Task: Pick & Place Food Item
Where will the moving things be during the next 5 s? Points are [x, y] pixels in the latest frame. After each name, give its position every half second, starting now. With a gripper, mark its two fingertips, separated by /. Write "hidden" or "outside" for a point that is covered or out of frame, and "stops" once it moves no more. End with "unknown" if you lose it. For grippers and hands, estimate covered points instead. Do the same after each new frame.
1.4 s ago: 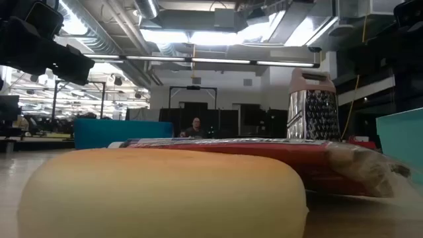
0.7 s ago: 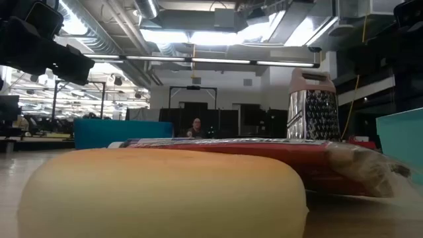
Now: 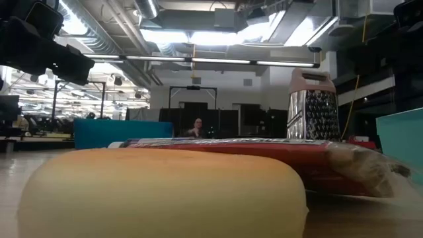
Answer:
robot's left gripper: [92, 65]/[71, 55] [92, 65]/[71, 55] [92, 65]/[71, 55] [92, 65]/[71, 55] [92, 65]/[71, 55] [92, 65]/[71, 55] [92, 65]/[71, 55] [92, 65]/[71, 55] [92, 65]/[71, 55] [92, 65]/[71, 55] [100, 60]/[82, 53]

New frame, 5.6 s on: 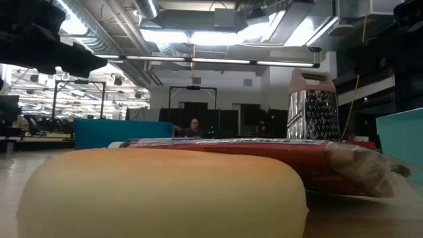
robot's left gripper: [106, 64]/[92, 58] [115, 48]/[107, 42] [117, 47]/[113, 38] [114, 74]/[108, 63] [133, 60]/[127, 51] [182, 75]/[176, 68] [227, 108]/[225, 109] [237, 139]/[235, 144] [249, 124]/[246, 129] [251, 125]/[246, 130] [255, 138]/[250, 146]
robot's right gripper: [371, 51]/[346, 59] [368, 33]/[345, 43] [354, 9]/[340, 26] [347, 13]/[338, 29] [347, 13]/[338, 29] [347, 14]/[338, 30] [346, 17]/[337, 33] [345, 21]/[336, 37] stops

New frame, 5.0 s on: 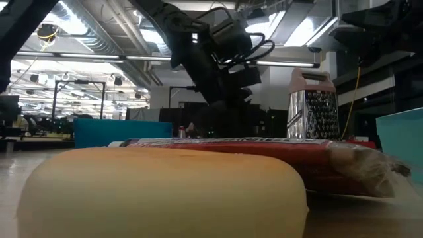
tan ring-shaped pastry: hidden hidden hidden [222, 100] [145, 53] [54, 31] hidden hidden hidden hidden hidden
robot's left gripper: [255, 138]/[250, 146] [250, 149]/[245, 156] [254, 139]/[254, 140] [239, 75]/[239, 75] [149, 10]/[149, 9] [43, 3]/[41, 1] outside outside outside outside outside
robot's right gripper: [344, 23]/[335, 39] [344, 23]/[335, 39] [344, 23]/[335, 39] [343, 26]/[335, 41] [342, 28]/[334, 43] [340, 31]/[334, 46] [340, 32]/[334, 45] [340, 32]/[334, 45] stops

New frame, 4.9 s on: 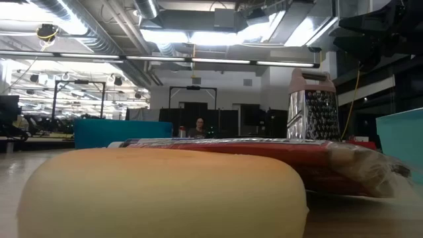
pale bread roll: [163, 200] [163, 200] [163, 200] [163, 200] [163, 200] [164, 200] [188, 180] [173, 197] [170, 198] [70, 129] hidden
red and clear food packet: [274, 167] [274, 167] [274, 167] [274, 167] [274, 167] [274, 167] [280, 168] [277, 167] [270, 168] [235, 189] [215, 202]
robot's left gripper: outside outside outside outside [192, 94]/[135, 65] [169, 143]/[83, 153] [211, 83]/[133, 78] [195, 120]/[66, 136] [170, 194]/[100, 227] outside outside
robot's right gripper: [342, 29]/[334, 45] [342, 29]/[334, 45] [342, 28]/[334, 44] [342, 28]/[334, 45] [341, 31]/[334, 47] [341, 32]/[334, 48] [341, 32]/[334, 48] [341, 32]/[334, 48] [341, 34]/[333, 50] [341, 35]/[333, 51] [340, 40]/[333, 55]

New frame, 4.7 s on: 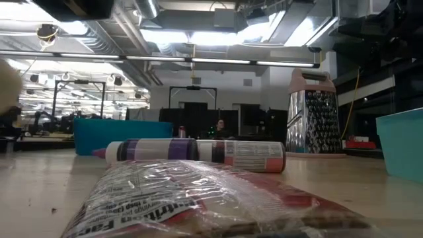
robot's left gripper: outside outside outside outside outside outside outside [195, 62]/[198, 59] [224, 109]/[226, 108] [231, 157]/[233, 159] [247, 132]/[250, 129]
robot's right gripper: [341, 35]/[333, 51] [340, 44]/[333, 59] [340, 44]/[333, 59] [340, 43]/[333, 59] [340, 43]/[333, 59] [340, 43]/[333, 59] [340, 43]/[333, 59] [340, 43]/[333, 59] [340, 49]/[333, 64] [340, 53]/[333, 68] [340, 54]/[333, 69]

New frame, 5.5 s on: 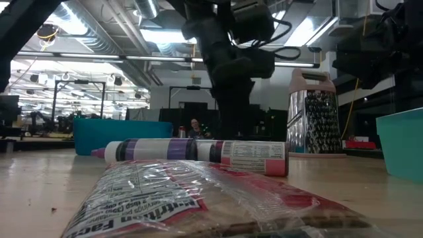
robot's left gripper: [248, 135]/[251, 134] [245, 154]/[249, 157] [248, 135]/[248, 135] [201, 39]/[201, 39] outside outside outside outside outside outside [133, 28]/[130, 14]

